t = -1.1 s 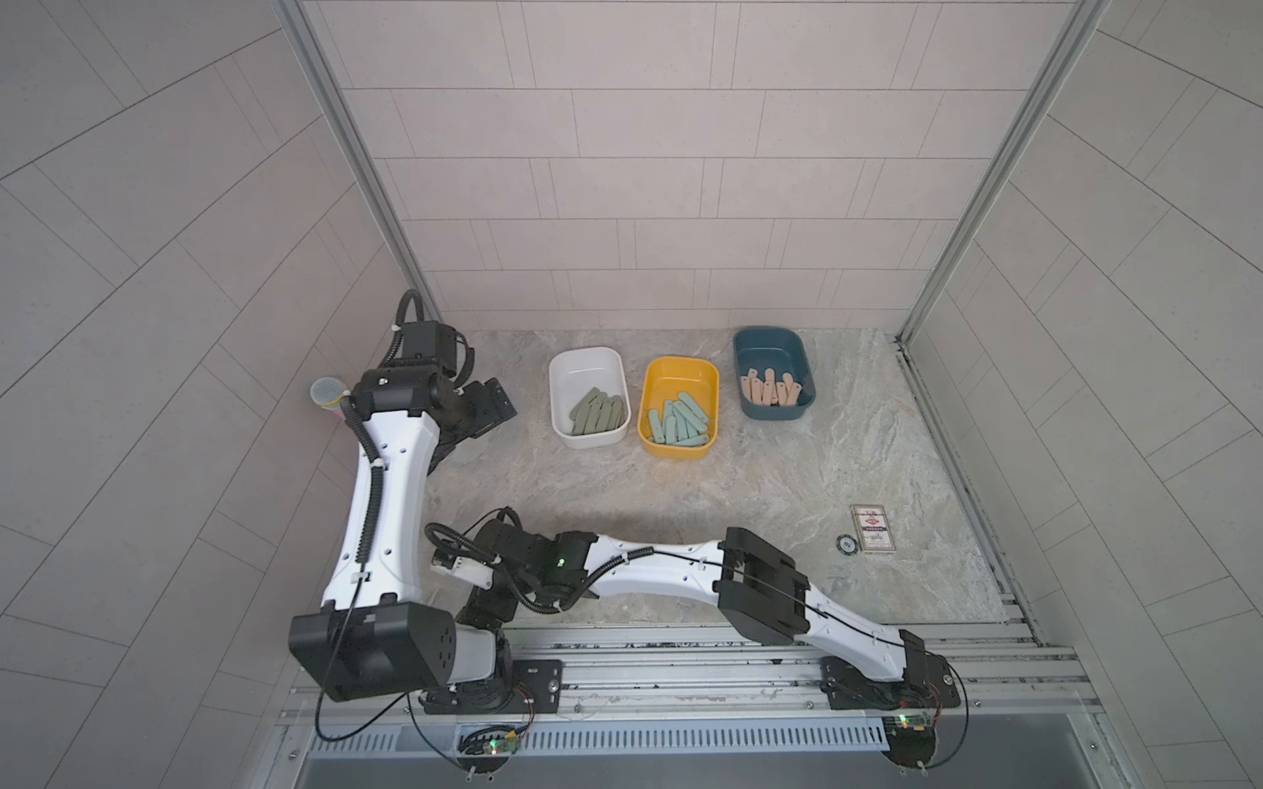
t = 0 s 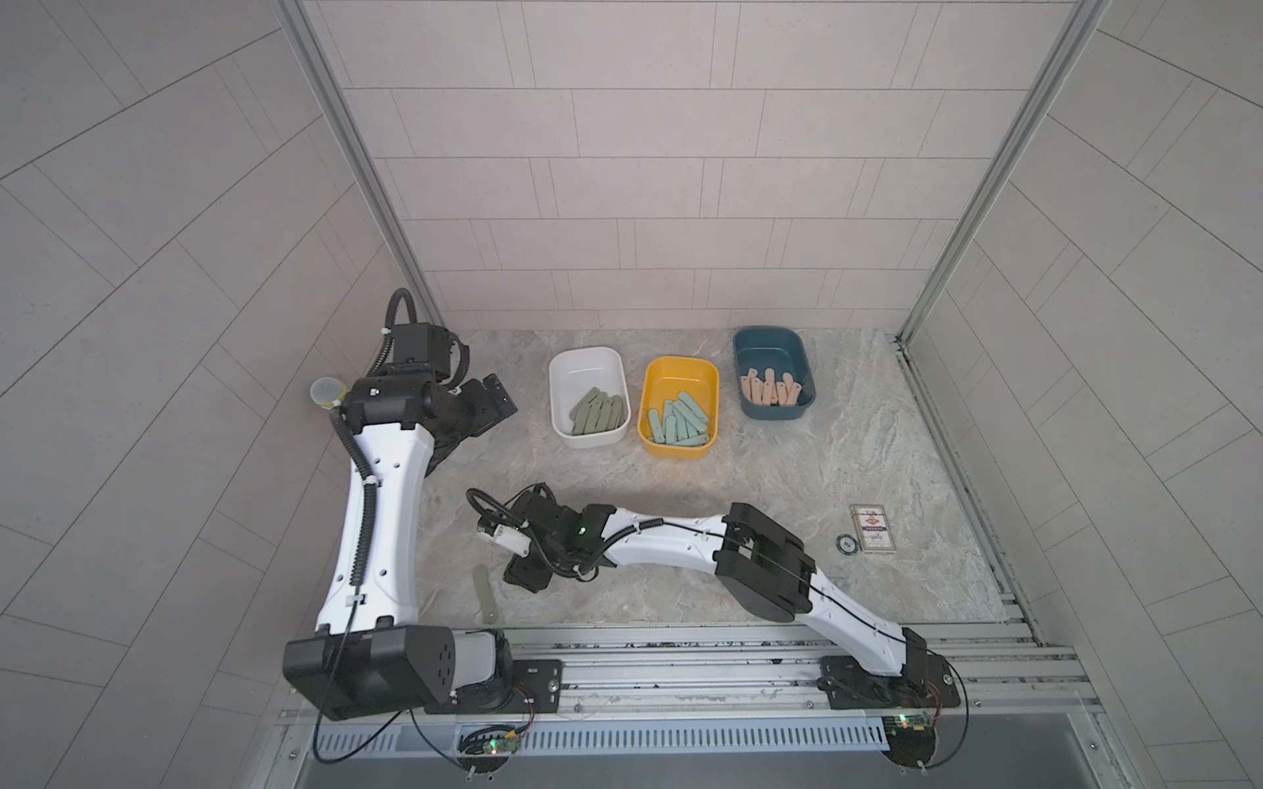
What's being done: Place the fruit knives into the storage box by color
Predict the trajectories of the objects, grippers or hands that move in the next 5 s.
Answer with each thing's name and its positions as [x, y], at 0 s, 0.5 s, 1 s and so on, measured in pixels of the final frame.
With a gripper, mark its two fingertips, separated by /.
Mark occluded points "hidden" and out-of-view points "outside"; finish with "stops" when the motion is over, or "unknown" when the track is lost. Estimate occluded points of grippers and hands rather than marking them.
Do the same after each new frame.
olive green fruit knife: [485, 594] hidden hidden hidden [539, 537] hidden hidden hidden [537, 522] [574, 430] [584, 408]
left gripper: [513, 410]/[495, 383] [511, 413]/[493, 383] [511, 414]/[493, 385] [515, 422]/[497, 393] [532, 488]/[517, 462] [547, 535]/[534, 514] [541, 538]/[546, 524] [535, 534]/[549, 525] [533, 526]/[545, 520] [569, 430]/[581, 427] [588, 406]/[609, 406]
right gripper: [513, 580]/[537, 578] [481, 592]/[500, 589] [497, 586]/[509, 580] [560, 562]/[568, 552] [629, 566]/[641, 548] [642, 555]/[652, 538] [650, 548]/[658, 531] [655, 546]/[663, 528] [663, 539]/[671, 522] [718, 443]/[719, 424] [785, 392]/[784, 375]

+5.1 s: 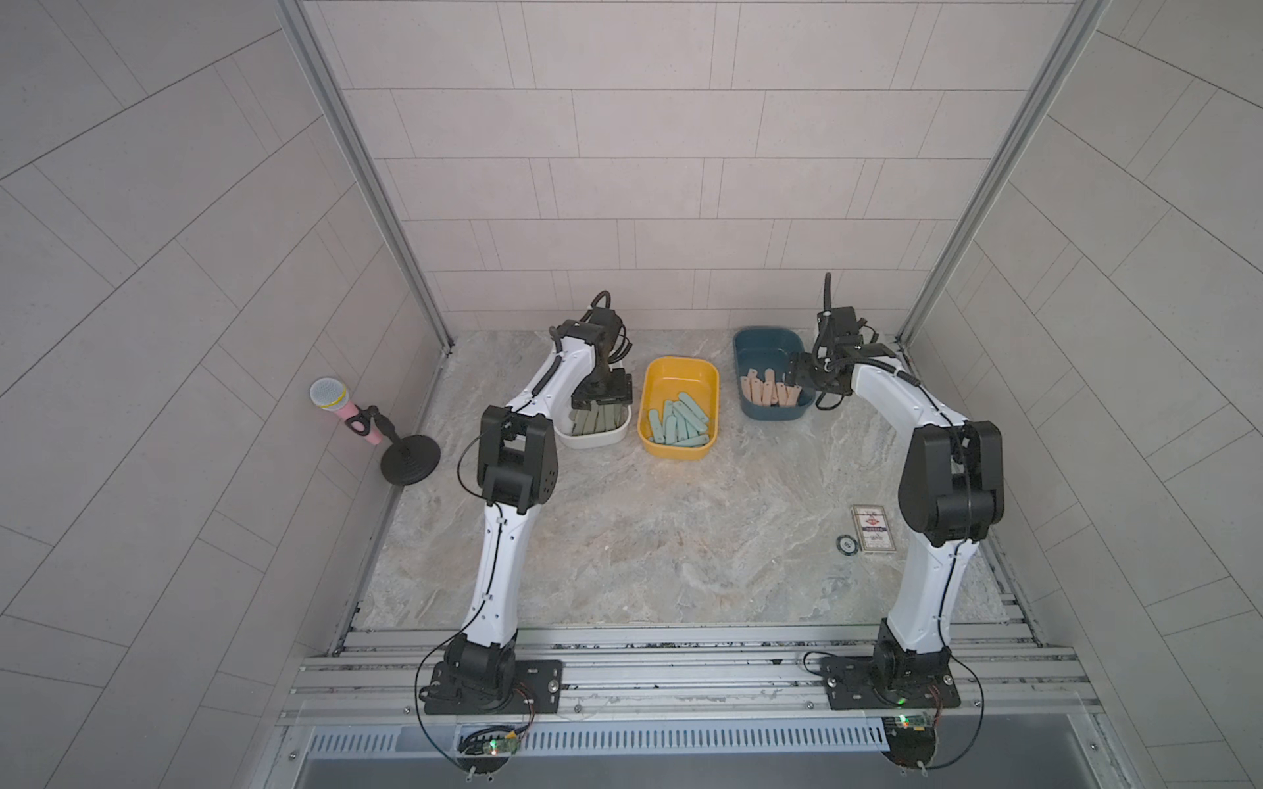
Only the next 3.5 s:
left gripper: [590, 406]/[614, 406] [558, 448]/[580, 449] [529, 485]/[550, 487] [519, 479]/[543, 479] stops
right gripper: [799, 385]/[797, 369] [817, 435]/[826, 428] [832, 483]/[852, 485] [821, 473]/[843, 475] stops

